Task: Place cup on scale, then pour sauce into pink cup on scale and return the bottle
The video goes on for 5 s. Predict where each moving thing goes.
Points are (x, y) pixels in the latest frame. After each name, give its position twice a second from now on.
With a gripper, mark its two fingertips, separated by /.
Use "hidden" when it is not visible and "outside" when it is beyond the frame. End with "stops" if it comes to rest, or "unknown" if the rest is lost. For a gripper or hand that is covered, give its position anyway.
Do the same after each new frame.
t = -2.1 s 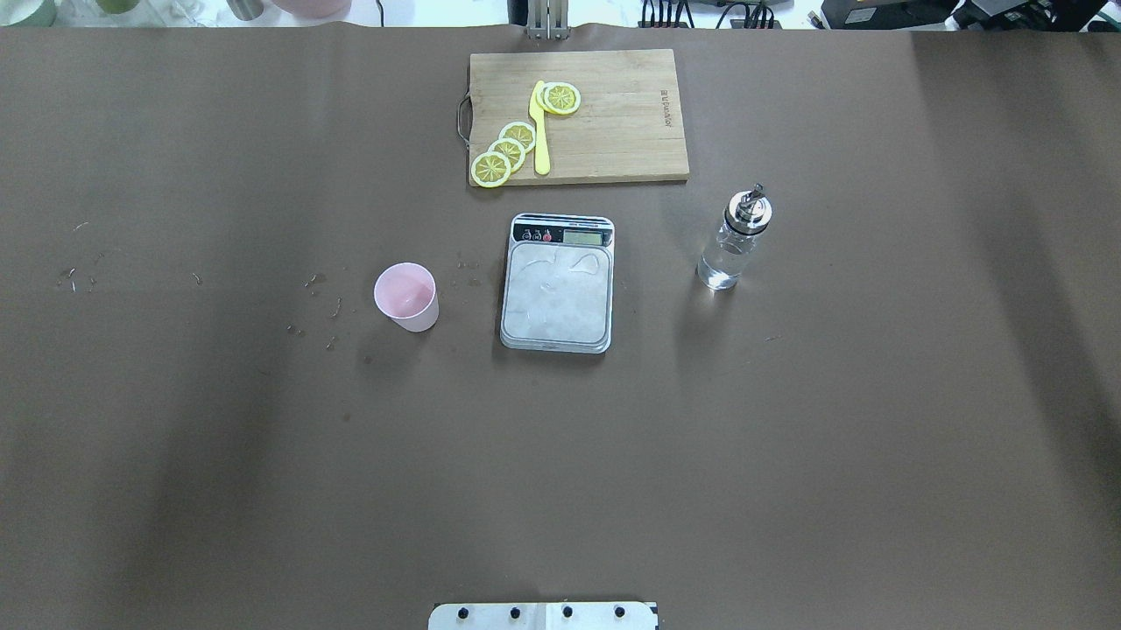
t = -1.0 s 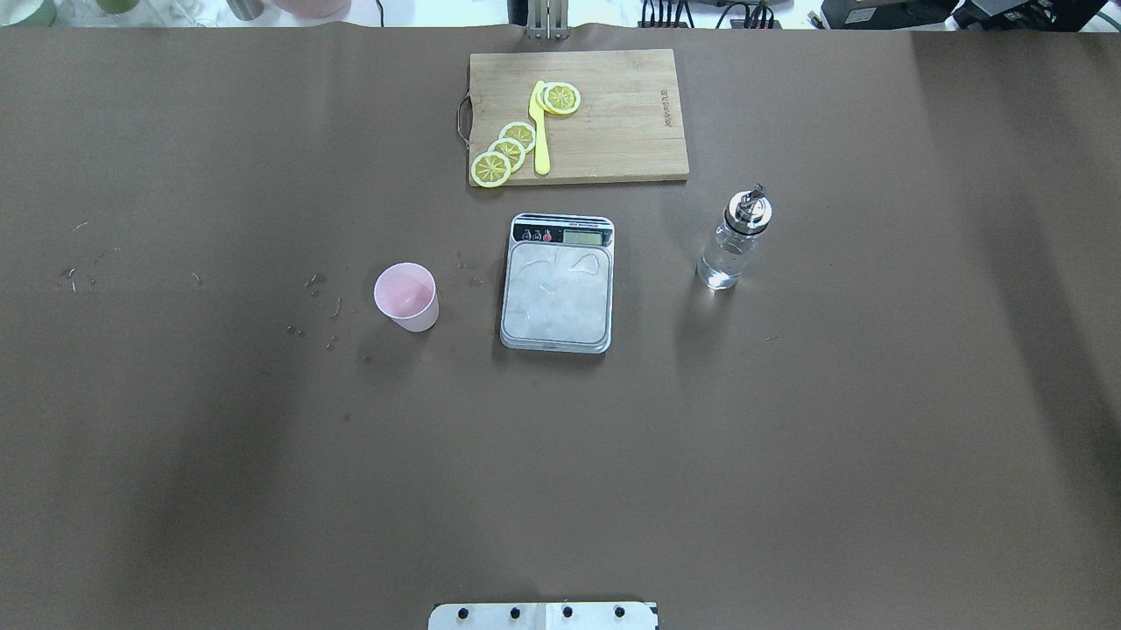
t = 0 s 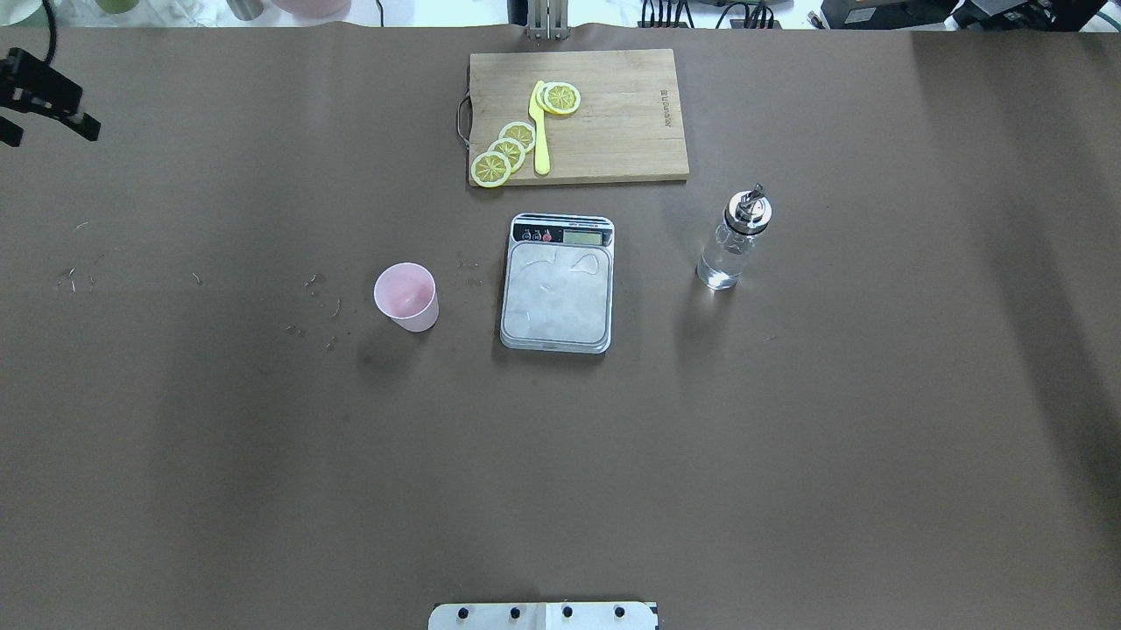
robot's left gripper: (23, 139)/(95, 135) (188, 188)/(261, 181) (275, 222)/(346, 217) (311, 247)/(377, 246) (331, 261)/(394, 260) (344, 264)/(406, 262) (346, 264)/(409, 261) (346, 265)/(408, 263) (347, 277)/(409, 277) (357, 290)/(413, 292) (370, 295)/(404, 296)
robot's right gripper: outside outside (1016, 200)/(1065, 172) (925, 207)/(968, 172) (871, 227)/(909, 187) (853, 239)/(888, 194) (845, 241)/(877, 193) (797, 253)/(827, 207) (770, 253)/(801, 206) (758, 242)/(791, 195) (751, 247)/(783, 200)

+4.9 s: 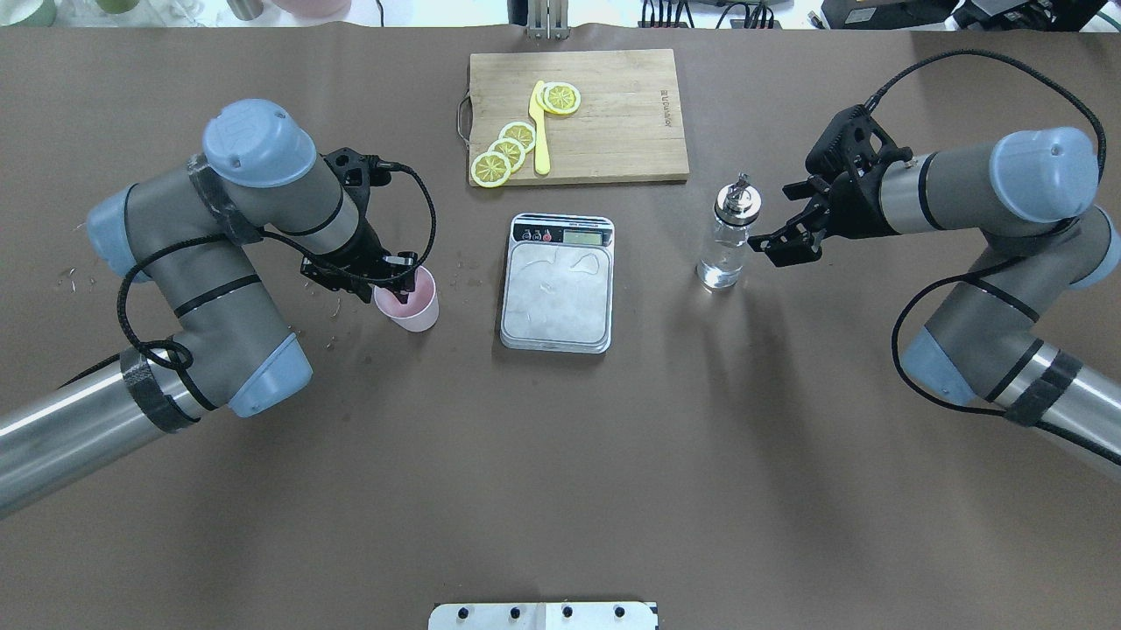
pink plastic cup: (406, 297) (406, 297) (410, 296) (424, 291) (456, 279) (487, 281) (516, 289) (536, 292) (543, 290) (550, 289) (556, 286)
robot's left gripper: (370, 295)/(405, 296) (371, 295)/(405, 296) (384, 297)/(395, 298) (400, 293)/(402, 293) (433, 279)/(435, 279) (471, 286)/(472, 286) (496, 295)/(498, 294) (513, 295)/(515, 295) (516, 294)/(518, 294) (526, 293)/(528, 293) (530, 291)/(531, 291)
robot's right gripper: (751, 243)/(783, 196) (757, 257)/(788, 211) (750, 275)/(779, 228) (739, 281)/(768, 234) (727, 280)/(757, 232) (725, 275)/(756, 227) (716, 263)/(748, 215) (708, 256)/(742, 210) (709, 253)/(742, 212) (710, 248)/(736, 218) (699, 241)/(727, 215)

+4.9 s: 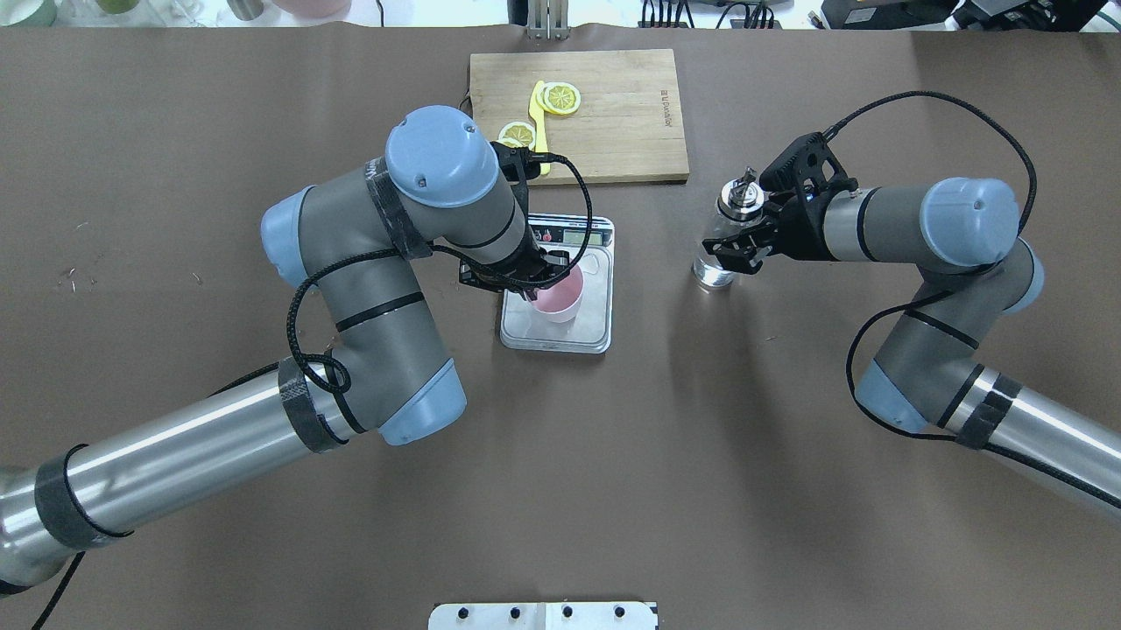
clear glass bottle with metal spout: (727, 231) (708, 221) (700, 215) (697, 212) (697, 205) (708, 187) (713, 170) (701, 159) hidden hidden hidden
robot's left gripper: (529, 292)/(531, 292) (530, 288)/(532, 288) (529, 275)/(531, 275) (508, 266)/(550, 263) (481, 241)/(547, 234) (401, 208)/(471, 199) (294, 164)/(366, 164) (207, 144)/(277, 151) (174, 151)/(244, 159) (152, 160)/(221, 169) (67, 162)/(135, 172)
robot's right gripper: (705, 245)/(732, 217) (682, 231)/(713, 209) (677, 228)/(708, 206) (673, 225)/(705, 204) (672, 222)/(706, 200) (692, 207)/(726, 179) (692, 191)/(727, 156) (683, 182)/(714, 140) (667, 174)/(695, 128) (671, 169)/(692, 119) (660, 172)/(674, 120)

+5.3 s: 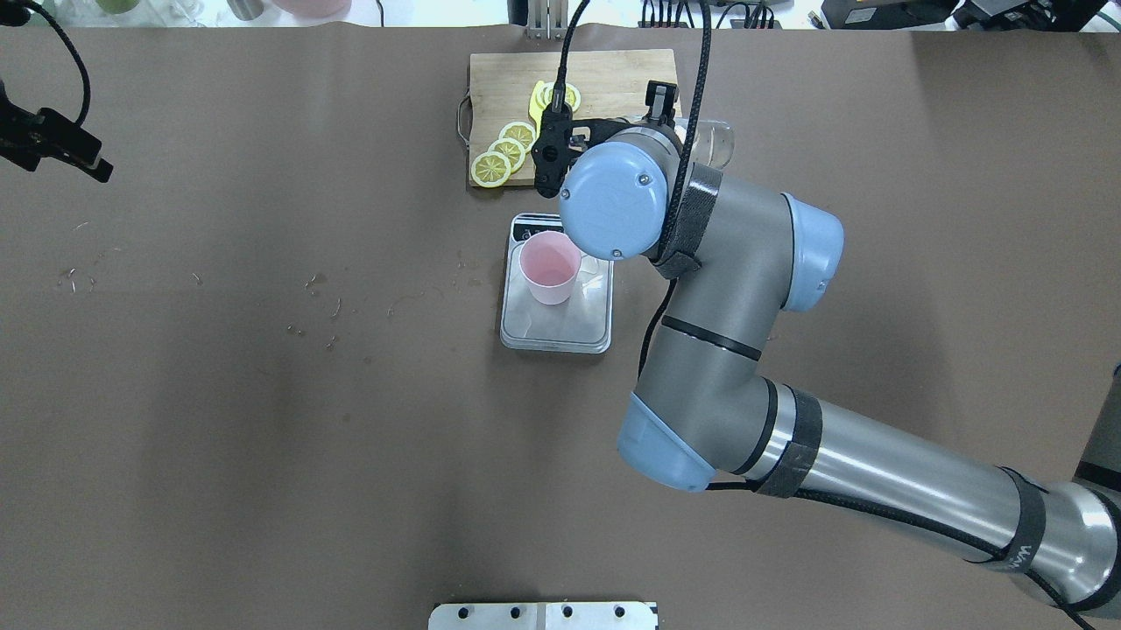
clear glass bottle with metal spout: (669, 142) (674, 128) (674, 127) (673, 130) (669, 140) (665, 147) (664, 147) (665, 146) (664, 138) (678, 135) (725, 130)
robot's left gripper: (38, 163)/(105, 174) (11, 166)/(79, 178) outside/(56, 186) outside/(6, 186) outside outside outside outside outside outside outside
robot's right gripper: (654, 170)/(664, 117) (659, 155)/(661, 101) (665, 156)/(659, 103) (664, 159)/(655, 106) (660, 170)/(648, 119) (658, 179)/(645, 130) (659, 179)/(645, 130) (659, 178)/(646, 128) (653, 169)/(652, 118) (660, 165)/(672, 114) (685, 158)/(707, 112)

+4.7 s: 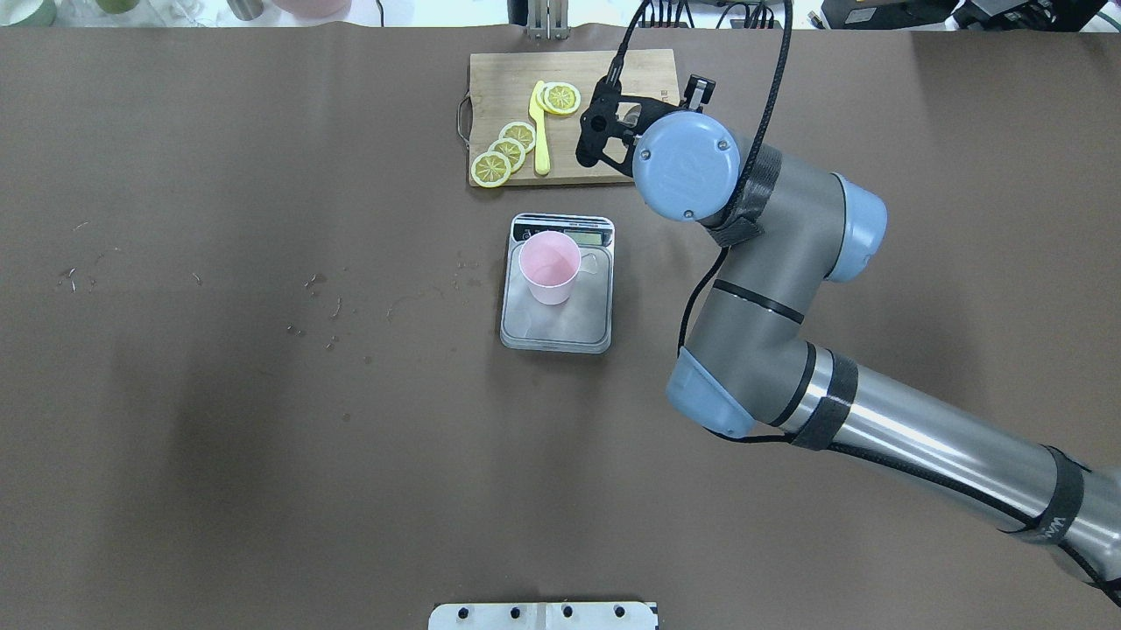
clear glass bottle with metal spout: hidden (732, 130) (781, 135) (809, 147) (836, 159) (875, 176) (907, 198) stops
robot's right gripper: (668, 163)/(685, 115) (708, 152)/(732, 108) (757, 151)/(786, 112) (787, 154)/(822, 124) (808, 171)/(845, 147) (845, 186)/(881, 165) (879, 209)/(914, 188) (884, 210)/(920, 188) (889, 207)/(924, 186) (886, 206)/(921, 185) (880, 203)/(915, 181)

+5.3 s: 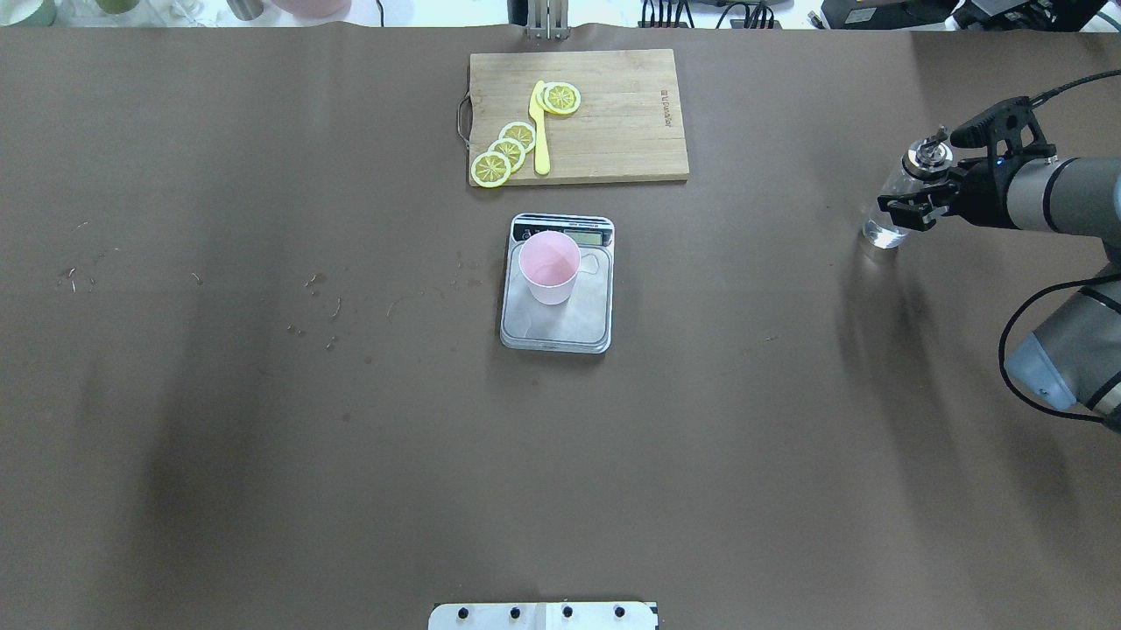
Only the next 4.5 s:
robot's right gripper: (879, 203)/(914, 181) (878, 202)/(914, 180) (876, 204)/(923, 176) (885, 212)/(935, 182) (906, 228)/(955, 198) (953, 265)/(1004, 235) (1055, 292)/(1109, 265) outside outside outside

